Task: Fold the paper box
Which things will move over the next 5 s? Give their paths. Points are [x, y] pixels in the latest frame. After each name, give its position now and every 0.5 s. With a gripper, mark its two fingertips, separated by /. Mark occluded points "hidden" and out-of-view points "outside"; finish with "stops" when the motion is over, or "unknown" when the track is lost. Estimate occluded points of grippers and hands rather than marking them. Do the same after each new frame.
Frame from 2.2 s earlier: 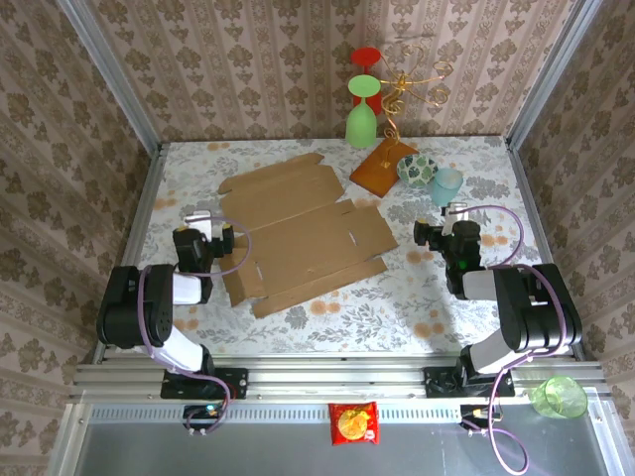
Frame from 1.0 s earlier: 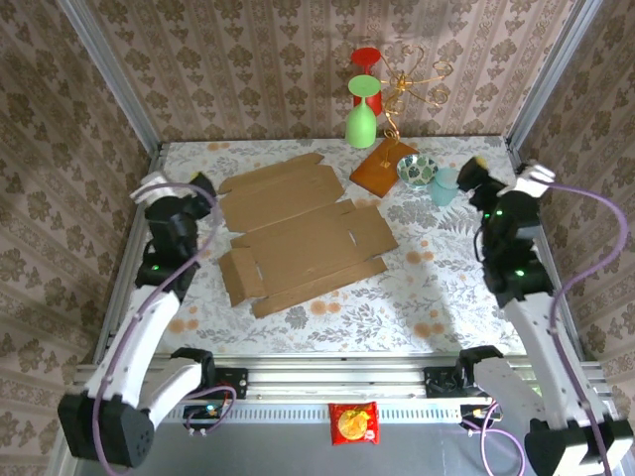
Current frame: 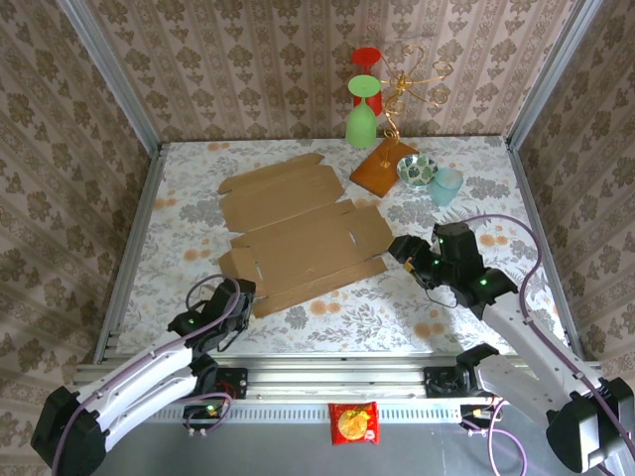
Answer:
brown cardboard box blank: [301, 236] [304, 226] [307, 216] [310, 210] [312, 204] [334, 187] [346, 210] [348, 231] [352, 234] [357, 233] [358, 234]
robot's left gripper: [245, 307]/[250, 287] [248, 285]/[248, 285] [251, 265]/[251, 264] [251, 269]/[251, 269] [228, 260]/[229, 246] [191, 218]/[199, 202] [183, 208]/[192, 193] [212, 221]/[221, 209] [250, 244]/[254, 240] [257, 241]/[259, 239] [286, 221]/[287, 219]
robot's right gripper: [390, 248]/[404, 264] [384, 256]/[396, 275] [352, 266]/[363, 287] [327, 256]/[333, 269] [331, 245]/[331, 245] [338, 173]/[338, 174] [348, 134]/[348, 134] [351, 184]/[351, 184] [358, 182]/[358, 182] [369, 172]/[369, 173] [372, 178]/[372, 179]

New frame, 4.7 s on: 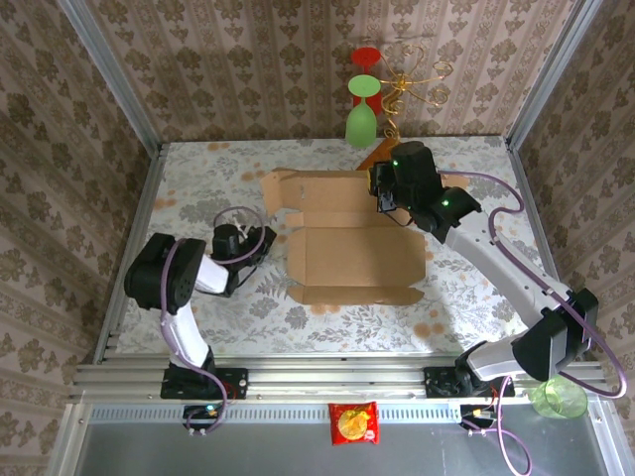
brown cardboard box blank: [358, 233] [357, 235] [357, 237] [355, 239] [354, 240] [354, 242] [357, 247] [362, 252] [366, 253] [373, 254] [379, 255]
robot's left gripper: [275, 233]/[276, 231] [292, 218]/[293, 216] [282, 222]/[288, 215] [280, 237]/[289, 229] [300, 230]/[309, 225] [303, 233]/[313, 229] [278, 230]/[293, 225] [232, 229]/[239, 224] [266, 223]/[276, 223] [282, 229]/[292, 232] [297, 235]/[307, 241]
robot's right gripper: [370, 175]/[370, 175] [371, 181]/[371, 181] [369, 182]/[369, 182] [368, 183]/[368, 184] [367, 181]/[367, 182] [365, 184]/[365, 185] [364, 191]/[364, 192] stops

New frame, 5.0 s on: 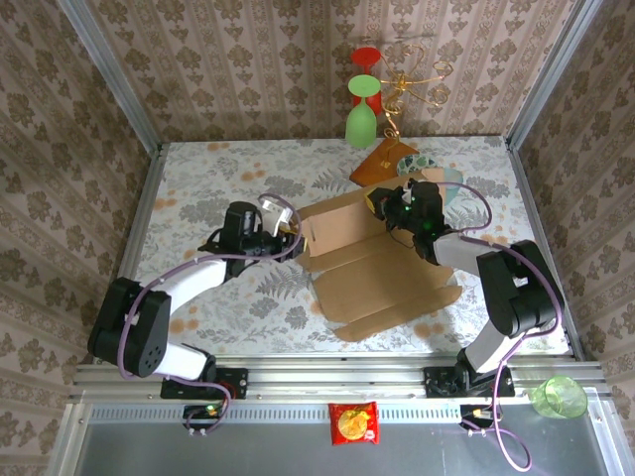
brown cardboard box blank: [379, 255] [376, 252] [376, 252] [375, 253] [375, 253] [373, 251] [373, 247] [377, 252] [384, 254] [397, 272] [397, 272]
robot's left gripper: [297, 235]/[307, 240] [297, 232]/[308, 239] [292, 202]/[307, 201] [303, 220]/[320, 215] [312, 214]/[323, 209] [288, 211]/[304, 203] [247, 229]/[255, 222] [271, 225]/[281, 220] [289, 237]/[297, 240] [307, 246]/[316, 253] [312, 246]/[325, 256]
robot's right gripper: [365, 195]/[365, 195] [366, 193]/[366, 193] [366, 195]/[366, 195] [366, 195]/[366, 195] [367, 195]/[367, 196] [373, 191]/[373, 192] [376, 189]/[376, 189] [372, 201]/[372, 201] [376, 203]/[376, 203] stops

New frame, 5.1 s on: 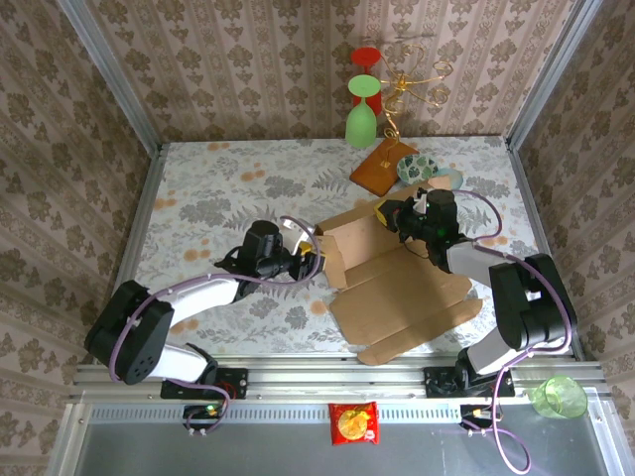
brown cardboard box blank: [397, 272] [391, 258] [391, 259] [390, 258] [389, 257] [389, 260] [390, 263] [378, 264] [363, 265] [354, 266] [352, 266]
robot's left gripper: [312, 247]/[325, 257] [311, 246]/[325, 255] [314, 248]/[330, 257] [317, 244]/[333, 251] [318, 238]/[334, 242] [320, 238]/[327, 239] [321, 237]/[329, 238] [319, 232]/[320, 232] [297, 226]/[298, 227] stops
robot's right gripper: [376, 207]/[376, 207] [376, 200]/[376, 200] [378, 205]/[378, 205] [379, 205]/[379, 206] [380, 205]/[380, 205] [380, 208]/[380, 208] [381, 208]/[381, 209] [387, 205]/[388, 219] [422, 184]/[426, 200] [410, 197]/[416, 213] [402, 202]/[405, 209]

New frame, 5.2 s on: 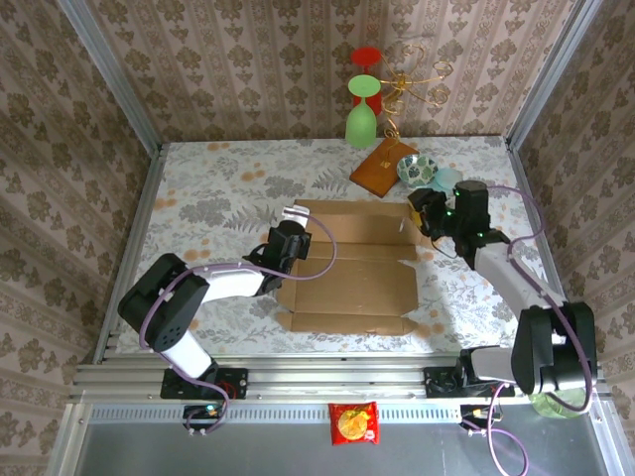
brown cardboard box blank: [351, 266] [347, 260] [347, 255] [348, 258] [344, 257] [339, 253] [334, 249] [327, 246] [321, 245] [316, 245] [309, 250]
robot's left gripper: [296, 225]/[296, 225] [288, 221]/[289, 222] [286, 218]/[287, 219] [287, 220]/[288, 220] [289, 221]/[289, 221] [288, 223]/[288, 224] [272, 212]/[273, 212] [270, 203]/[271, 203] stops
robot's right gripper: [409, 197]/[413, 211] [420, 230]/[428, 244] [407, 237]/[417, 251] [397, 230]/[404, 241] [388, 231]/[397, 240] [381, 236]/[389, 244] [428, 184]/[438, 190] [412, 195]/[422, 194] [397, 192]/[404, 187] [384, 200]/[390, 194] [375, 212]/[381, 206]

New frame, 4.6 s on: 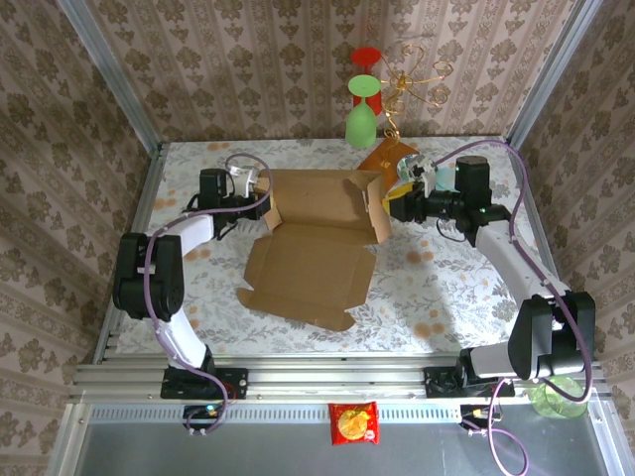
brown cardboard box blank: [316, 246] [307, 251] [306, 258] [305, 258] [302, 260] [303, 260] [304, 260] [306, 260] [312, 258] stops
robot's left gripper: [272, 200]/[272, 200] [270, 200]/[270, 200] [268, 208]/[269, 208] [265, 208]/[266, 208] [257, 216]/[258, 216] [256, 217]/[257, 217] [257, 218]/[257, 218] [256, 219]/[257, 219] [260, 221]/[261, 221] stops
robot's right gripper: [382, 202]/[389, 195] [374, 215]/[380, 209] [372, 238]/[380, 235] [370, 237]/[379, 237] [360, 240]/[369, 237] [356, 245]/[367, 240] [349, 237]/[362, 230] [358, 225]/[359, 225] [356, 217]/[365, 214] [364, 208]/[365, 208] [368, 212]/[369, 212]

